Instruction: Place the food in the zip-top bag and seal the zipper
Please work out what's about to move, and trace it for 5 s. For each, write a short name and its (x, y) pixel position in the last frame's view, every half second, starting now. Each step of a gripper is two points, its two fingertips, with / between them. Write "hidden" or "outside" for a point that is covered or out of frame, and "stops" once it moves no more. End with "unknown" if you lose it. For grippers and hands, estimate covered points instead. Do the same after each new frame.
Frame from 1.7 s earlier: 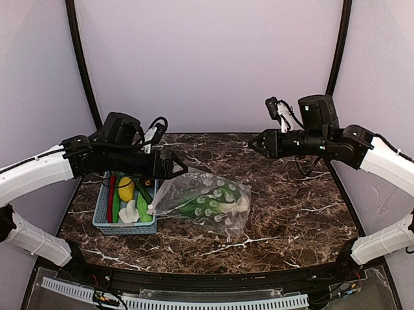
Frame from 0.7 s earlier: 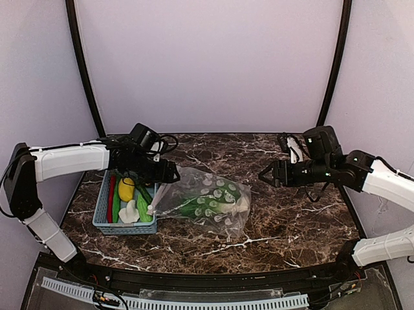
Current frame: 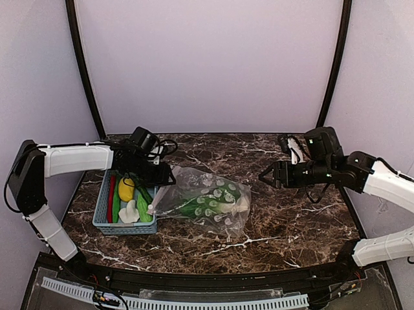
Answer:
clear zip-top bag: (204, 201) (199, 186) (185, 166) (210, 190) (211, 195) (211, 195) (209, 195) (211, 196) (214, 197) (217, 198) (220, 191)
green and white bok choy: (212, 203) (203, 188) (185, 168) (213, 198) (212, 203) (212, 203) (212, 203) (214, 205) (216, 207) (218, 209) (220, 203)
left gripper: (176, 183)/(175, 180) (182, 153)/(182, 150) (197, 128)/(197, 125) (220, 169)/(220, 167) (225, 180)/(225, 178) (226, 177)/(226, 175) (227, 176)/(227, 174) (215, 181)/(215, 178) (202, 186)/(202, 183) (190, 191)/(189, 187) (193, 176)/(193, 174)
right gripper: (259, 178)/(258, 175) (258, 178)/(258, 175) (257, 176)/(257, 173) (251, 168)/(251, 165) (240, 169)/(240, 165) (234, 191)/(234, 187) (229, 191)/(229, 188) (230, 190)/(230, 188) (232, 189)/(232, 187) (233, 189)/(233, 187) (238, 176)/(238, 174)

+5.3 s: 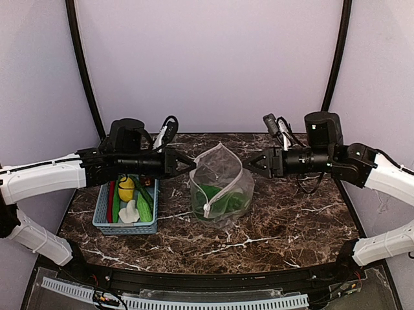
clear zip-top bag: (222, 186) (222, 186) (223, 186) (223, 188) (228, 192) (228, 192) (228, 192) (228, 192) (228, 193) (226, 194) (223, 194)
yellow oblong toy food: (126, 189) (126, 189) (126, 189) (126, 189) (126, 189) (126, 189) (126, 189) (126, 189) (126, 184) (123, 171) (134, 168)
left gripper: (197, 167)/(197, 165) (197, 166)/(197, 164) (198, 165)/(198, 163) (188, 172)/(188, 168) (149, 177)/(152, 171) (138, 186)/(141, 179) (135, 191)/(138, 183) (132, 195)/(136, 187) (129, 194)/(135, 188) (129, 182)/(132, 176) (142, 178)/(143, 174)
right gripper: (242, 165)/(242, 163) (241, 166)/(241, 164) (239, 167)/(239, 165) (243, 165)/(243, 163) (241, 164)/(241, 162) (241, 164)/(241, 162) (240, 165)/(240, 163) (239, 166)/(239, 164) (237, 167)/(237, 165) (236, 167)/(236, 165) (232, 168)/(232, 166)

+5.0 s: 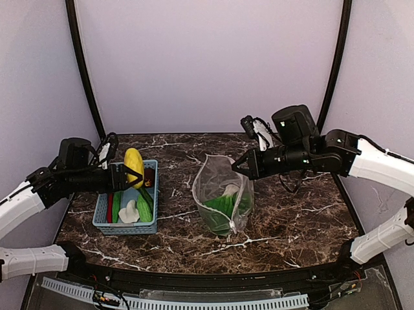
yellow oblong toy food: (134, 168) (187, 159) (210, 168) (213, 173) (217, 180) (223, 197) (232, 204) (232, 205) stops
left gripper: (142, 178)/(143, 174) (195, 173)/(194, 169) (217, 183)/(216, 178) (221, 188)/(219, 183) (224, 192)/(223, 186) (227, 188)/(224, 180) (208, 173)/(207, 167) (195, 188)/(195, 183) (196, 189)/(195, 187) (196, 187)/(196, 185) (198, 181)/(198, 179)

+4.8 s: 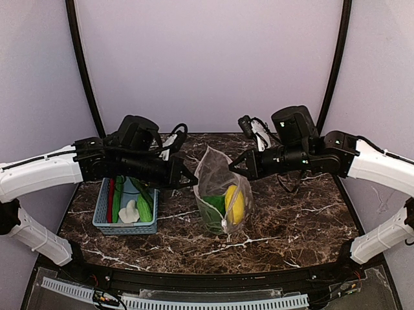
white mushroom cluster: (129, 212) (129, 212) (129, 212) (129, 212) (129, 212) (129, 212) (128, 211) (123, 201) (136, 192) (168, 188) (198, 184)
light green bitter gourd: (144, 208) (144, 208) (144, 208) (144, 208) (144, 208) (144, 208) (143, 208) (139, 212) (135, 214) stops
left gripper: (198, 183)/(198, 181) (197, 178)/(197, 176) (173, 172)/(174, 167) (145, 191)/(148, 184) (132, 203)/(136, 196) (131, 207)/(135, 202) (131, 205)/(134, 202) (125, 194)/(128, 191) (138, 184)/(139, 181) (170, 179)/(170, 177) (200, 174)/(200, 172)

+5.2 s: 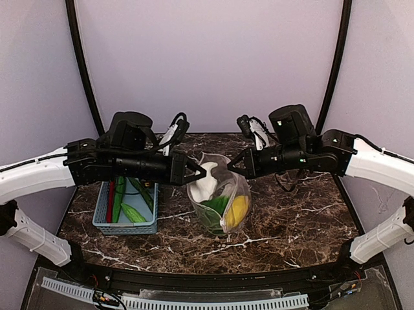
white mushroom cluster: (204, 183) (207, 187) (208, 191) (208, 201) (211, 210) stops
left gripper: (206, 174)/(206, 171) (210, 178)/(210, 176) (214, 183)/(213, 180) (216, 185)/(215, 182) (212, 178)/(212, 173) (170, 159)/(172, 154) (149, 170)/(152, 165) (142, 195)/(144, 189) (137, 213)/(140, 206) (137, 214)/(141, 208) (135, 209)/(139, 204)

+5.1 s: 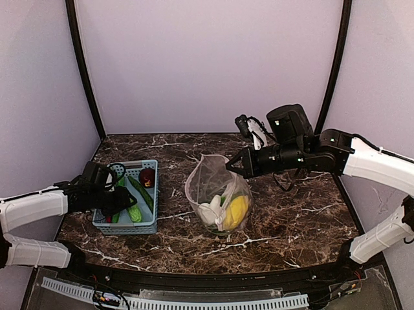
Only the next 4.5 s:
light green bitter gourd: (131, 207) (129, 189) (165, 178) (197, 171) (208, 178) (213, 191) (222, 202) (228, 207) stops
left gripper: (134, 205)/(137, 200) (133, 185)/(135, 181) (172, 175)/(172, 171) (206, 168)/(206, 165) (217, 177)/(216, 173) (222, 188)/(221, 185) (225, 192)/(224, 186) (216, 184)/(216, 178) (185, 168)/(185, 163) (150, 162)/(153, 158)

